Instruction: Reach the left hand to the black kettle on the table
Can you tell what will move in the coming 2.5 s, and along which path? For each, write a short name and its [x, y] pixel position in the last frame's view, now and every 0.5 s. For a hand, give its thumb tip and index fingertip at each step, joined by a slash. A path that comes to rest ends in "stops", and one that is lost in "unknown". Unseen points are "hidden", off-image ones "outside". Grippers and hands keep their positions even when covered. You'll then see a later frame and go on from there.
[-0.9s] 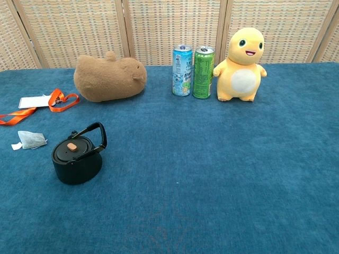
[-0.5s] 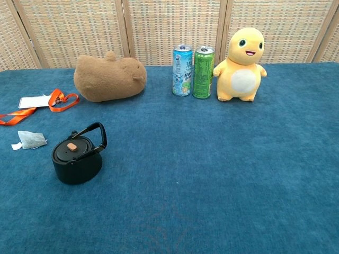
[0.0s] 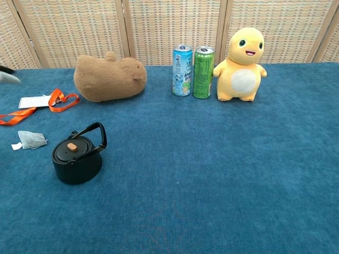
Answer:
black kettle lid with orange knob: [72, 149] [72, 149] [72, 149] [71, 150] [67, 142] [42, 139]
five-fingered robot hand: [0, 106]/[21, 82] [34, 136]/[50, 126] [51, 145]/[66, 136] [64, 151]/[74, 144] [63, 142]/[70, 136] [37, 138]/[43, 132]

